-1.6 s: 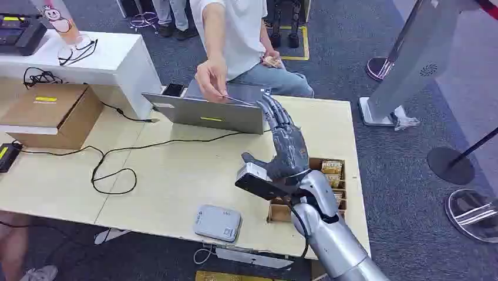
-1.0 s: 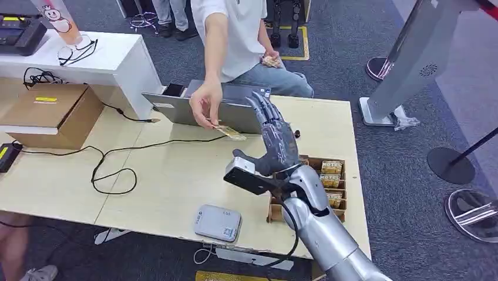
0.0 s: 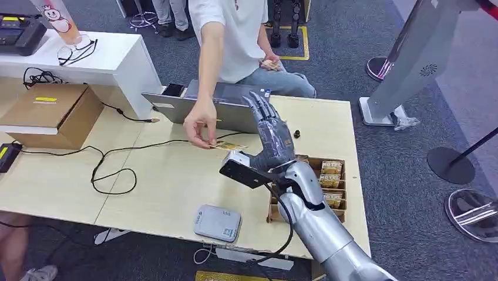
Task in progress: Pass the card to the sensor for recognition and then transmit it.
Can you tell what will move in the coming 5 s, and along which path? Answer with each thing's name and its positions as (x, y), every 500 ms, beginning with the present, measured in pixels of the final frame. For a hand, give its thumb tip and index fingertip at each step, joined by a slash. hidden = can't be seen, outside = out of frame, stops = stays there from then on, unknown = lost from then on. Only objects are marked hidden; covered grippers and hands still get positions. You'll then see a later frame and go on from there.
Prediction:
yellow printed card: (229, 146) (230, 139) (231, 132) (233, 130) (235, 131) (234, 131) (232, 134) (225, 143) (216, 163) (212, 180) (211, 187)
robot hand: (235, 153)/(244, 97) (237, 144)/(241, 108) (240, 135)/(239, 120) (240, 132)/(240, 123) (240, 132)/(244, 121) (240, 133)/(244, 122) (238, 136)/(241, 124) (233, 144)/(236, 132) (227, 163)/(229, 149) (224, 178)/(226, 162) (222, 184)/(224, 169)
human hand on the left: (213, 144)/(209, 147) (215, 138)/(211, 143) (216, 133)/(213, 138) (231, 91)/(226, 89) (263, 30)/(259, 20) (297, 18)/(302, 18) (287, 43)/(291, 48) (275, 50)/(278, 56) (261, 54)/(265, 62) (244, 60)/(250, 70) (246, 62)/(252, 74)
human hand on the right: (265, 60)/(272, 68) (265, 59)/(272, 68) (265, 59)/(272, 68) (265, 58)/(273, 67) (266, 56)/(274, 65) (264, 51)/(273, 58) (264, 48)/(272, 54) (263, 49)/(270, 59) (253, 53)/(258, 64) (243, 60)/(243, 71) (246, 62)/(246, 75)

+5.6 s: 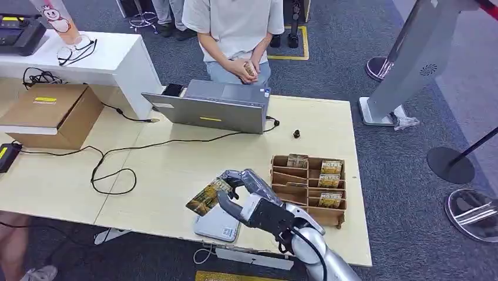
yellow printed card: (209, 196) (210, 200) (211, 203) (209, 208) (205, 214) (202, 218) (198, 215) (194, 210) (192, 211) (190, 214) (188, 218)
robot hand: (220, 193)/(221, 178) (220, 197)/(221, 182) (220, 199)/(221, 184) (219, 203)/(219, 188) (216, 209)/(214, 194) (213, 213)/(210, 198) (209, 210)/(206, 195) (204, 205)/(201, 190) (201, 205)/(197, 191) (197, 209)/(193, 195) (192, 214)/(189, 200)
human hand on the left: (249, 66)/(255, 78) (262, 62)/(268, 72) (264, 63)/(270, 71) (262, 62)/(268, 72) (260, 62)/(266, 73) (255, 62)/(261, 74) (251, 63)/(258, 74) (260, 61)/(266, 70) (265, 59)/(272, 68) (258, 59)/(264, 72) (253, 59)/(260, 73)
human hand on the right: (250, 66)/(250, 78) (258, 57)/(261, 72) (259, 56)/(263, 72) (258, 58)/(261, 73) (257, 59)/(259, 74) (254, 61)/(254, 75) (252, 62)/(251, 77) (257, 58)/(260, 73) (261, 56)/(266, 70) (257, 61)/(257, 75) (254, 62)/(253, 76)

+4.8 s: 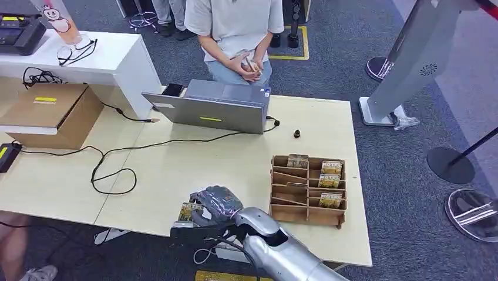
yellow printed card: (189, 217) (188, 220) (195, 217) (208, 204) (217, 199) (222, 197) (220, 198) (218, 199) (218, 202) (220, 207) (222, 211)
robot hand: (194, 213)/(191, 199) (192, 216)/(188, 201) (199, 212)/(195, 200) (212, 199)/(208, 187) (222, 195)/(219, 184) (226, 193)/(223, 182) (224, 194)/(221, 183) (222, 195)/(218, 183) (222, 197)/(218, 185) (223, 200)/(219, 188) (225, 203)/(221, 192)
human hand on the left: (248, 55)/(255, 73) (258, 60)/(266, 72) (259, 55)/(271, 68) (257, 61)/(264, 72) (248, 57)/(258, 73) (265, 61)/(270, 68) (265, 60)/(272, 68) (253, 57)/(262, 70) (251, 56)/(260, 71) (254, 56)/(263, 69) (258, 56)/(267, 68)
human hand on the right: (252, 63)/(249, 77) (258, 60)/(259, 74) (261, 55)/(265, 71) (256, 60)/(256, 75) (252, 62)/(249, 77) (260, 58)/(264, 71) (261, 57)/(265, 71) (255, 60)/(255, 75) (254, 60)/(253, 75) (257, 59)/(257, 74) (259, 57)/(261, 73)

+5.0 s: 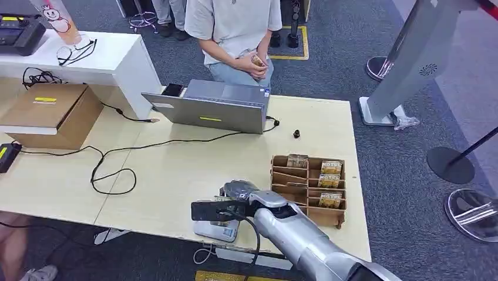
yellow printed card: (222, 211) (221, 213) (221, 214) (219, 208) (216, 197) (215, 181) (215, 169) (229, 154) (243, 138) (253, 127) (254, 123)
robot hand: (225, 203)/(221, 192) (224, 205)/(220, 194) (223, 207)/(219, 196) (221, 203)/(217, 192) (219, 194)/(216, 182) (220, 179)/(219, 165) (223, 167)/(224, 153) (238, 153)/(240, 140) (252, 140)/(257, 127) (260, 130)/(264, 120) (261, 128)/(267, 118)
human hand on the left: (258, 56)/(267, 68) (261, 58)/(268, 68) (263, 60)/(270, 68) (260, 60)/(267, 69) (256, 59)/(264, 70) (260, 60)/(267, 69) (261, 48)/(267, 56) (240, 53)/(245, 64) (219, 57)/(223, 71) (235, 99)/(230, 119) (255, 111)/(251, 128)
human hand on the right: (259, 57)/(261, 73) (259, 58)/(262, 72) (260, 58)/(264, 72) (258, 59)/(261, 73) (257, 60)/(257, 74) (259, 61)/(260, 74) (257, 61)/(261, 73) (253, 60)/(257, 74) (248, 58)/(252, 75) (257, 60)/(261, 72) (259, 61)/(265, 74)

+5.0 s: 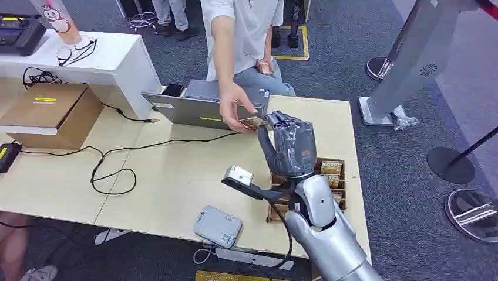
yellow printed card: (254, 123) (254, 122) (238, 88) (250, 69) hidden hidden (256, 61) stops
robot hand: (261, 128)/(267, 118) (259, 130)/(266, 117) (252, 141)/(262, 97) (247, 146)/(258, 95) (247, 156)/(258, 103) (253, 171)/(263, 118) (260, 188)/(265, 138) (265, 197)/(266, 150) (268, 195)/(267, 159) (271, 199)/(270, 161) (277, 195)/(275, 166)
human hand on the left: (255, 111)/(251, 128) (246, 114)/(253, 127) (228, 81)/(239, 94) (251, 58)/(252, 68) (254, 60)/(252, 69) (250, 66)/(247, 74) (245, 78)/(238, 87) (243, 83)/(233, 92) stops
human hand on the right: (259, 61)/(265, 74) (259, 62)/(265, 74) (259, 63)/(264, 75) (255, 62)/(256, 75) (253, 60)/(250, 72) (252, 59)/(250, 71) (251, 57)/(254, 69) stops

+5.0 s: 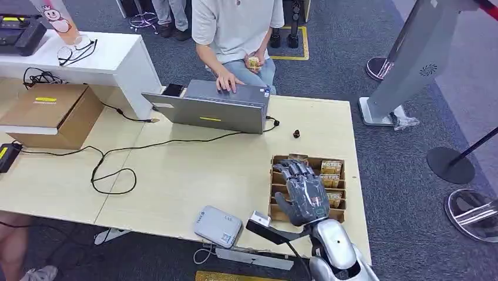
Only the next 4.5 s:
robot hand: (277, 195)/(275, 166) (284, 192)/(282, 162) (288, 189)/(288, 164) (290, 190)/(290, 167) (292, 195)/(293, 173) (297, 198)/(299, 179) (300, 197)/(302, 180) (299, 194)/(299, 179) (295, 192)/(295, 177) (292, 193)/(294, 176)
human hand on the left: (244, 83)/(234, 92) (245, 79)/(235, 87) (254, 70)/(255, 78) (256, 68)/(259, 76) (254, 62)/(259, 70) (253, 64)/(256, 72) (256, 64)/(260, 70) (255, 64)/(259, 71) stops

